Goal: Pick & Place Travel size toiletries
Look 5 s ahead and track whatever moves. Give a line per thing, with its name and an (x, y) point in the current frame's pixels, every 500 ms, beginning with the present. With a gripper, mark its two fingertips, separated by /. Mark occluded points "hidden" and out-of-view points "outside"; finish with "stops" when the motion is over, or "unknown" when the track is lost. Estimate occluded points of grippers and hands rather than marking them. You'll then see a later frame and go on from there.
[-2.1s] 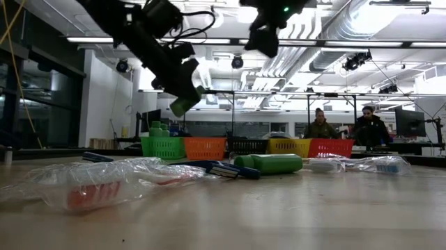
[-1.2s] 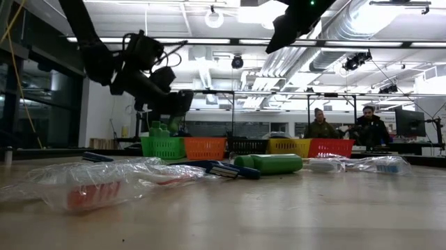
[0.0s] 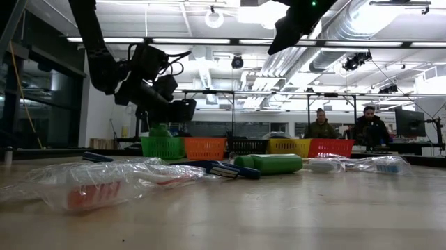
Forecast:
small green bottle: (269, 164) (269, 164) (269, 164) (269, 164) (269, 163) (270, 163) (247, 123) (227, 93) (214, 80) (202, 71) (192, 71)
robot's left gripper: (177, 124)/(185, 124) (175, 112)/(183, 112) (173, 84)/(181, 82) (162, 75)/(169, 71) (161, 78)/(168, 75) (161, 79)/(167, 75) (163, 78)/(169, 75) (172, 73)/(175, 65) (177, 63)/(179, 51) (183, 68)/(186, 54) (184, 69)/(187, 55)
robot's right gripper: (270, 53)/(277, 48) (278, 53)/(281, 51) (278, 75)/(268, 75) (271, 126)/(249, 125) (275, 171)/(251, 165) (274, 171)/(260, 169) (254, 121)/(248, 120) (215, 86)/(216, 81) (206, 80)/(207, 73) (197, 73)/(199, 65) (185, 73)/(188, 65)

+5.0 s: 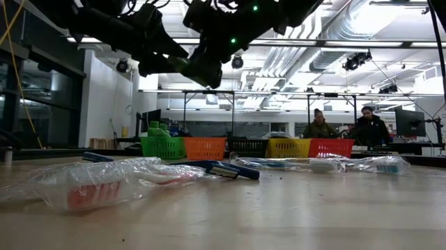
small green bottle: (192, 71) (191, 71) (190, 71) (189, 73) (178, 81) (169, 107) (175, 126) (172, 131) (171, 132) (171, 138) (173, 140)
robot's left gripper: (184, 69)/(187, 55) (183, 71)/(187, 57) (183, 68)/(186, 61) (183, 69)/(185, 64) (174, 77)/(177, 75) (168, 101)/(172, 101) (173, 120)/(177, 120) (171, 125)/(176, 125) (170, 126)/(176, 125) (169, 133)/(177, 133) (170, 116)/(177, 116)
robot's right gripper: (185, 72)/(188, 65) (183, 70)/(187, 63) (183, 70)/(186, 63) (181, 72)/(188, 60) (212, 65)/(219, 49) (252, 63)/(258, 55) (258, 64)/(264, 56) (260, 65)/(265, 57) (260, 65)/(265, 57) (260, 65)/(265, 57) (268, 72)/(273, 65)

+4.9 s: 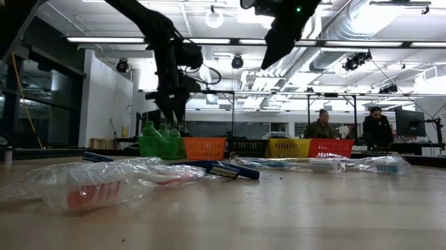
wrapped toothbrush with blue bristles: (365, 165) (365, 165) (365, 165) (366, 165) (368, 165) (369, 165) (373, 164) (331, 130) (268, 102) (247, 115) (246, 132)
robot's left gripper: (171, 122)/(179, 122) (166, 89)/(172, 88) (145, 65)/(149, 62) (138, 62)/(142, 59) (138, 62)/(142, 59) (137, 63)/(140, 59) (135, 64)/(138, 60) (138, 62)/(141, 59) (148, 52)/(152, 49) stops
robot's right gripper: (264, 68)/(269, 60) (289, 81)/(295, 78) (327, 99)/(341, 94) (359, 135)/(378, 129) (367, 162)/(389, 157) (367, 168)/(382, 167) (382, 174)/(387, 174) (345, 140)/(346, 140) (267, 104)/(268, 104) (243, 125)/(244, 125) (248, 128)/(253, 129)

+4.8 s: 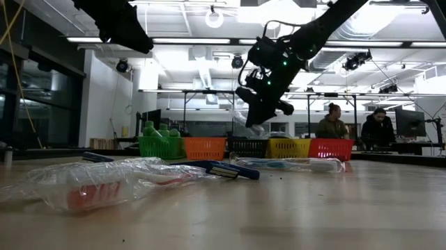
wrapped toothbrush with blue bristles: (248, 125) (242, 142) stops
wrapped toothbrush with blue handle: (289, 165) (289, 165) (289, 165) (289, 165) (289, 165) (289, 165) (290, 164) (278, 138) (262, 106) (247, 96) (247, 118)
robot's left gripper: (149, 51)/(153, 47) (147, 53)/(152, 49) (146, 53)/(150, 49) (135, 56)/(136, 50) (127, 51)/(126, 42) (125, 53)/(124, 45) stops
robot's right gripper: (248, 127)/(250, 128) (251, 117)/(256, 118) (260, 90)/(265, 93) (295, 93)/(300, 96) (307, 143)/(313, 141) (301, 167)/(308, 163) (306, 174)/(308, 171) (314, 163)/(314, 163) (281, 109)/(281, 109) (247, 97)/(248, 97) (247, 125)/(248, 125)

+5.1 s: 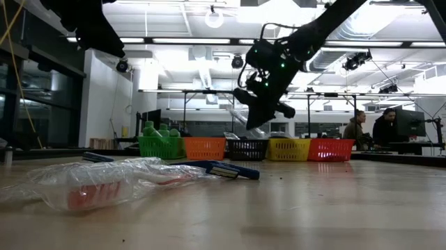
wrapped toothbrush with blue handle: (247, 124) (249, 136) (249, 136) (249, 136) (249, 136) (250, 136) (250, 134) (251, 133) (248, 137) stops
robot's left gripper: (125, 54)/(124, 47) (124, 55)/(124, 48) (124, 55)/(124, 48) (124, 56)/(124, 48) (124, 56)/(124, 49) (123, 57)/(123, 49) (121, 58)/(121, 51) (121, 58)/(121, 51) (121, 58)/(121, 50) (120, 61)/(122, 53) (115, 70)/(119, 63)
robot's right gripper: (248, 129)/(249, 129) (246, 129)/(253, 131) (245, 114)/(253, 117) (241, 114)/(252, 118) (241, 132)/(251, 133) (245, 138)/(250, 139) (244, 128)/(244, 128) (248, 131)/(249, 132) (243, 132)/(251, 134) (250, 118)/(256, 118) (256, 89)/(262, 93)

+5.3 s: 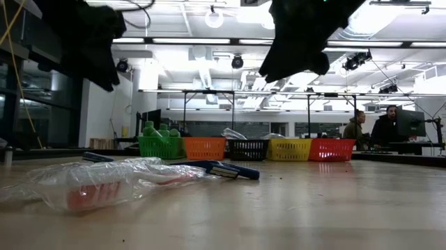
dark blue razor: (98, 158) (98, 158) (98, 158) (95, 159) (92, 159) (90, 159) (90, 158) (90, 158) (90, 159) (88, 159) (86, 160)
robot's left gripper: (113, 90)/(119, 84) (101, 136)/(107, 131) (101, 151)/(106, 144) (87, 159)/(91, 153) (87, 158)/(91, 150) (85, 162)/(89, 156) (82, 167)/(86, 164) (81, 168)/(84, 165) (79, 169)/(80, 168) (77, 169)/(78, 169) (74, 167)/(74, 166)
robot's right gripper: (261, 76)/(266, 82) (268, 67)/(272, 73) (273, 73)/(276, 77) (275, 75)/(278, 79) stops

